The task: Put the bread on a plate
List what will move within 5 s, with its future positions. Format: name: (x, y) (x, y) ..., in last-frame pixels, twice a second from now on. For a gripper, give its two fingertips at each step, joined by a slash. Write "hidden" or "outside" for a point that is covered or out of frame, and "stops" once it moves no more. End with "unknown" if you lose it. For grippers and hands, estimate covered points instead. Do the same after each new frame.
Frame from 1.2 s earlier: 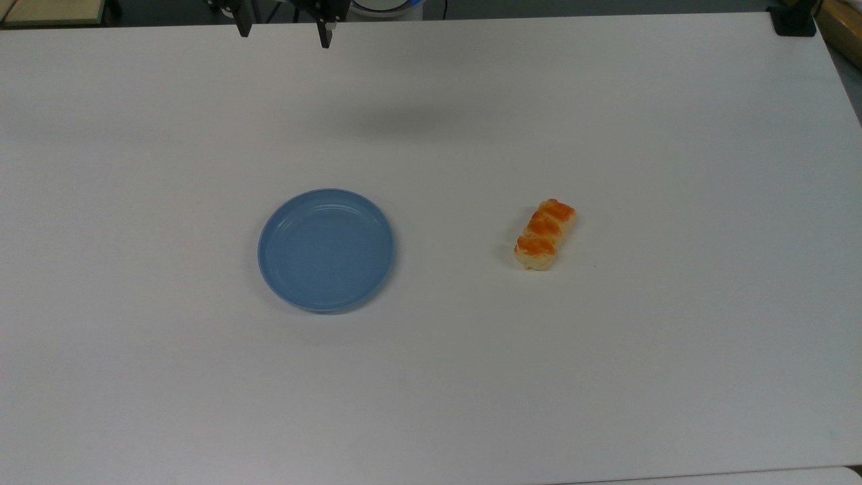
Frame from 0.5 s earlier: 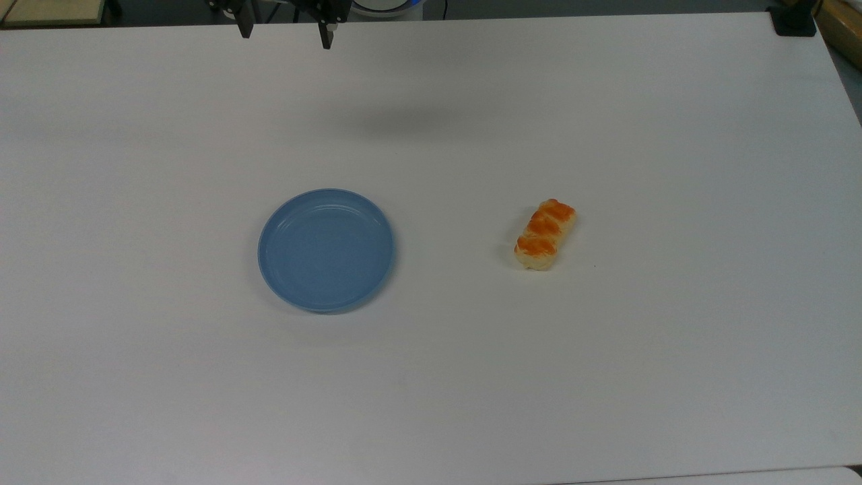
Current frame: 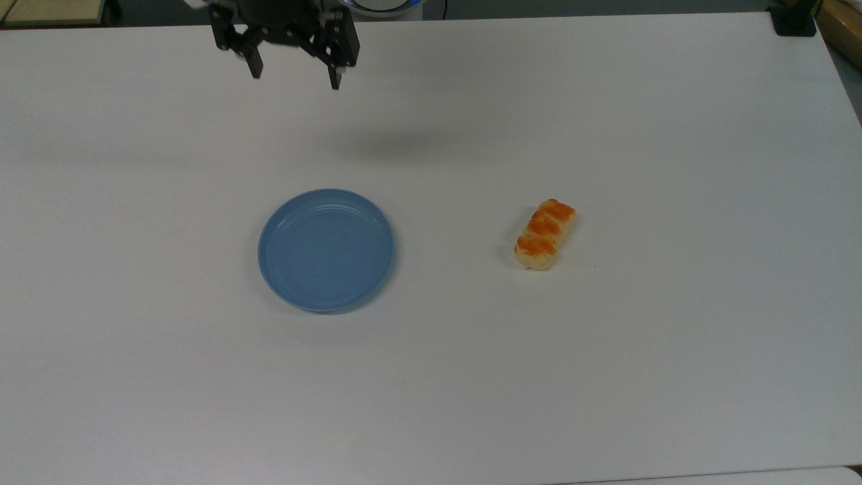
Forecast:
golden bread roll: (545, 234) (545, 234) (545, 234) (545, 234) (545, 234) (535, 230) (490, 207) (417, 179) (308, 182) (298, 205) (315, 232)
gripper: (266, 84)/(337, 92) (388, 154)/(453, 167) (497, 199)/(554, 220) (519, 225)/(573, 248) (528, 236)/(565, 252) (540, 245)/(551, 250) (481, 209)/(490, 213) (415, 186)/(425, 190) (304, 185)/(313, 189) (296, 214)/(306, 218) (305, 237)/(323, 245)

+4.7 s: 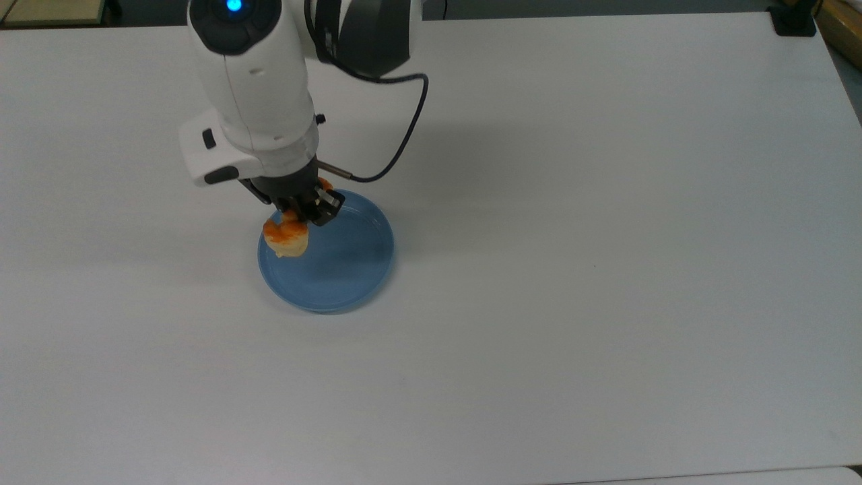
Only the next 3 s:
golden bread roll: (299, 217) (322, 239) (329, 256) stops
gripper: (298, 227)/(307, 231) (311, 241)/(333, 250) (294, 241)/(350, 265) (269, 192)/(332, 216) (217, 87)/(288, 102) (221, 77)/(293, 92) (221, 78)/(293, 93)

